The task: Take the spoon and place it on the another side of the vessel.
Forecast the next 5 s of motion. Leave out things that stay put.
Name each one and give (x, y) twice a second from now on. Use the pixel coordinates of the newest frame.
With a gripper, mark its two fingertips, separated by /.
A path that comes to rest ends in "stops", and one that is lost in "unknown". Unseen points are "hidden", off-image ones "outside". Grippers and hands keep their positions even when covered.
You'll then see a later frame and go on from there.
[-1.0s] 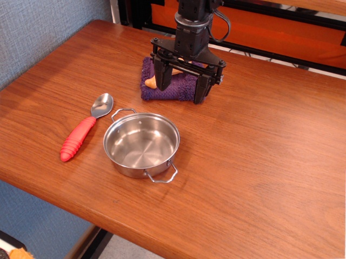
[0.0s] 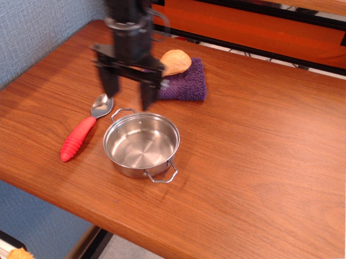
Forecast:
spoon with red handle: (86, 127) (86, 127) (86, 127) (86, 127) (85, 127) (76, 118) (67, 110) (119, 110) (175, 113) (214, 123) (236, 140)
black robot gripper: (110, 96)/(146, 110) (63, 106)/(97, 119) (57, 124)/(89, 137) (57, 133)/(88, 145) (62, 139)/(85, 148) (55, 131)/(76, 140) (48, 124)/(67, 132) (102, 127)/(123, 133) (161, 133)/(185, 135) (208, 148)/(232, 148) (227, 159)/(250, 160)

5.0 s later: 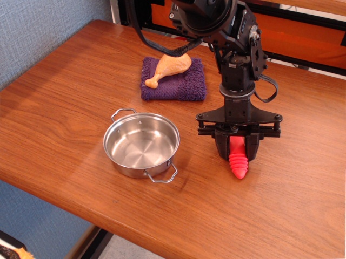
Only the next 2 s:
black robot gripper: (227, 159)/(250, 160) (221, 157)/(258, 161) (203, 146)/(247, 154) (154, 112)/(192, 124) (98, 94)/(132, 106)

